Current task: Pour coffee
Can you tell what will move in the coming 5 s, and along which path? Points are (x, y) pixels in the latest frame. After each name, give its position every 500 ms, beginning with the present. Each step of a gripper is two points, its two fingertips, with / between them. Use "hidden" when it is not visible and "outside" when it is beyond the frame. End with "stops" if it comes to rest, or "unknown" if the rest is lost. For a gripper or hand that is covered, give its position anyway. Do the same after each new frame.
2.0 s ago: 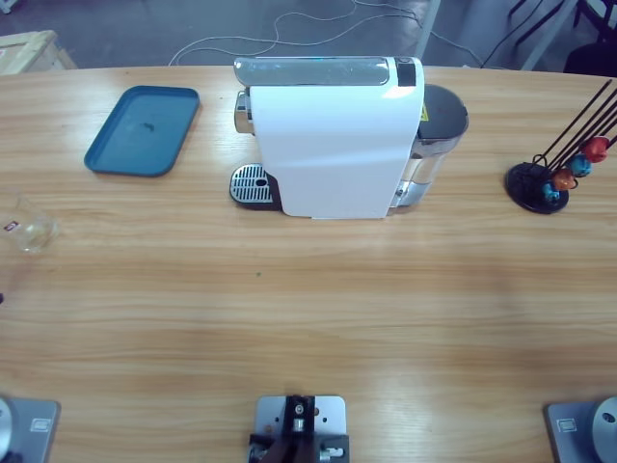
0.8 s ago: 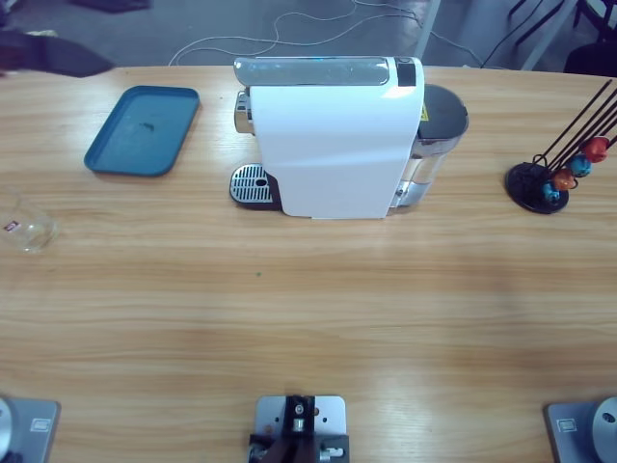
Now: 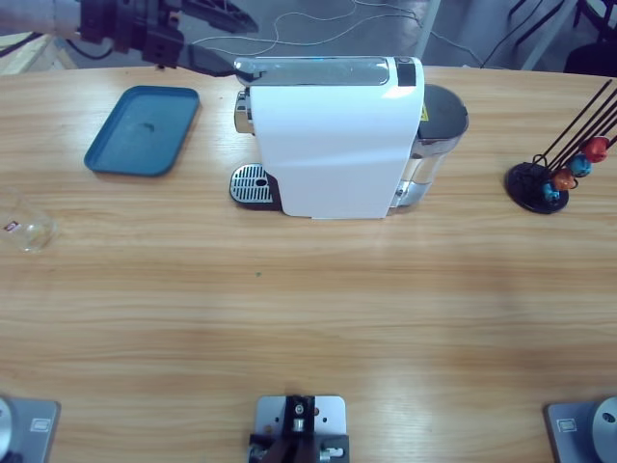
chrome coffee machine lid: (311, 71) (313, 68) (326, 43) (387, 29) stops
red coffee capsule: (596, 149) (596, 149) (596, 149) (596, 149) (596, 149) (596, 149) (596, 148) (595, 145) (595, 145) (601, 140) (535, 107)
left gripper: (241, 71)/(258, 29) (244, 60)/(250, 49) (253, 17)/(258, 6) outside (125, 225)/(66, 169) (121, 215)/(61, 160) (117, 204)/(56, 150) (118, 207)/(58, 154) (119, 211)/(59, 157) (120, 212)/(60, 160) (114, 215)/(54, 163)
right gripper: outside outside outside outside (593, 166)/(615, 135) (583, 160)/(615, 135) (572, 153)/(611, 136) (579, 154)/(606, 138) (581, 156)/(604, 139) (586, 152)/(609, 135) (524, 124)/(545, 100)

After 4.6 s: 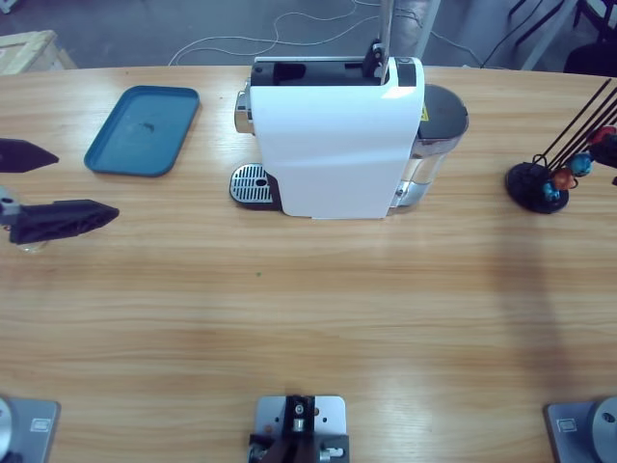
red coffee capsule: (603, 139) (511, 95) (419, 51) (334, 18) (273, 30) (273, 47) (282, 55) (287, 60) (287, 62) (287, 63) hidden
left gripper: (121, 212)/(60, 160) (111, 216)/(52, 164) (102, 220)/(44, 168) (94, 222)/(37, 171) (92, 216)/(33, 168) (93, 211)/(33, 164) (94, 212)/(35, 165) (96, 214)/(36, 168) (97, 220)/(38, 173) (97, 224)/(39, 177) (93, 218)/(34, 172)
right gripper: (588, 150)/(610, 133) (501, 114)/(522, 88) (413, 77)/(433, 44) (332, 49)/(350, 9) (276, 54)/(288, 18) (274, 72)/(287, 36) (281, 79)/(295, 44) (286, 81)/(300, 48) (287, 82)/(300, 49) (309, 79)/(324, 46) (416, 65)/(441, 26)

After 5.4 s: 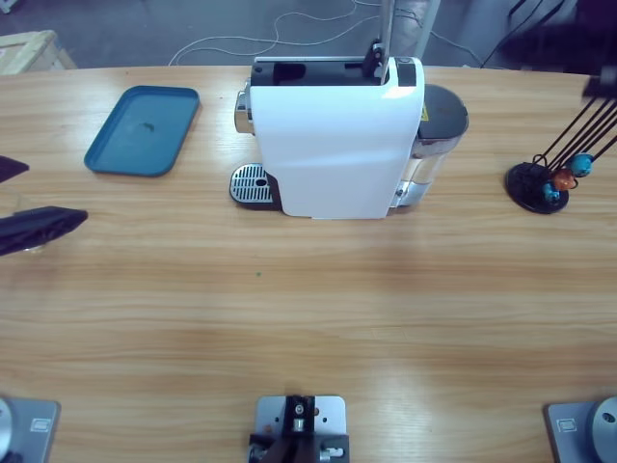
chrome coffee machine lid: (387, 29) (382, 29) (337, 46) (309, 62) (309, 64) (311, 71) stops
left gripper: (89, 214)/(30, 168) (64, 208)/(7, 161) (63, 208)/(8, 160) (40, 174)/(0, 130) (50, 176)/(0, 132) (50, 176)/(0, 132) (18, 160)/(0, 124) (19, 199)/(3, 169) (14, 218)/(20, 184) (10, 236)/(37, 200) (8, 236)/(37, 205)
right gripper: (501, 53)/(535, 10) outside (275, 10)/(265, 0) (246, 48)/(243, 39) (248, 52)/(245, 42) (262, 73)/(258, 62) (312, 95)/(329, 64) (460, 215)/(532, 136) (496, 229)/(566, 151) (531, 242)/(601, 166) (523, 246)/(593, 172)

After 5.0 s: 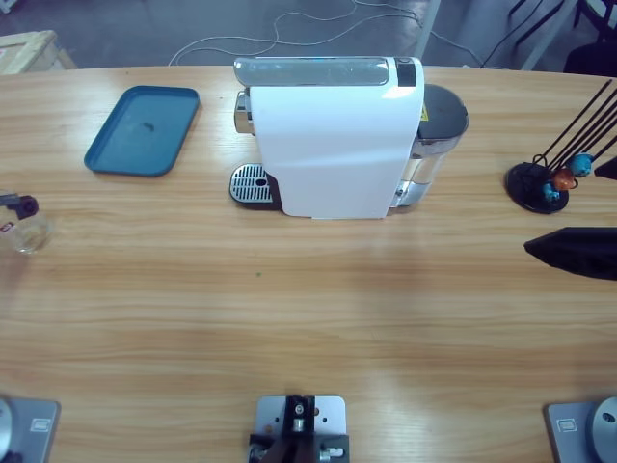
clear glass cup: (16, 223) (53, 202) (90, 181) (135, 163) (200, 160) (233, 162) (241, 164) stops
left gripper: (8, 236)/(37, 205) (57, 213)/(62, 178) (107, 189)/(88, 151) (160, 171)/(128, 128) (217, 175)/(207, 125) (249, 177)/(241, 126) (242, 175)/(233, 121) (204, 165)/(193, 110) (161, 202)/(132, 152) (154, 187)/(119, 134) (158, 185)/(122, 133)
right gripper: (523, 246)/(593, 172) outside outside outside outside outside outside outside outside outside (395, 41)/(399, 37)

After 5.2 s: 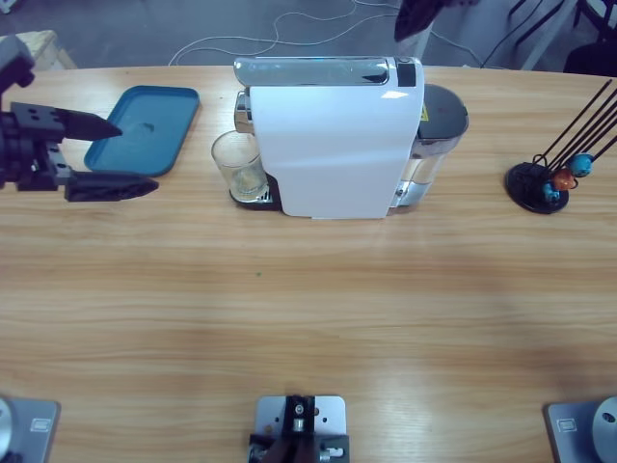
left gripper: (159, 184)/(123, 133) (164, 189)/(128, 138) (168, 187)/(132, 137) (169, 191)/(133, 142) (166, 191)/(130, 141) (163, 190)/(126, 140) (152, 206)/(116, 153) (142, 219)/(107, 163) (139, 221)/(103, 164) (138, 220)/(102, 163) (137, 215)/(100, 159)
right gripper: (395, 41)/(399, 37) (407, 48)/(411, 43) (403, 59)/(407, 54) (402, 50)/(406, 45) (418, 50)/(456, 37) (434, 49)/(507, 29) (485, 141)/(551, 103) (521, 205)/(577, 154) (521, 198)/(577, 147) (519, 207)/(575, 153) (518, 220)/(572, 162)

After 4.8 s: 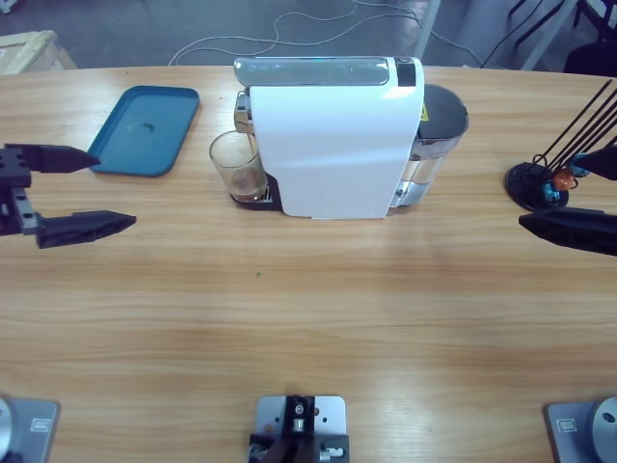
left gripper: (137, 219)/(101, 162) (136, 210)/(99, 153) (136, 210)/(99, 153) (137, 204)/(100, 147) (141, 175)/(101, 118) (196, 156)/(171, 102) (226, 160)/(206, 113) (235, 164)/(215, 119) (235, 164)/(216, 119) (233, 174)/(215, 129) (243, 181)/(226, 138)
right gripper: (518, 220)/(572, 162) (519, 221)/(573, 163) (518, 219)/(571, 161) (516, 219)/(569, 161) (513, 225)/(566, 167) (513, 242)/(565, 183) (494, 250)/(543, 195) (484, 256)/(532, 202) (484, 263)/(531, 208) (482, 270)/(530, 216) (481, 271)/(528, 217)

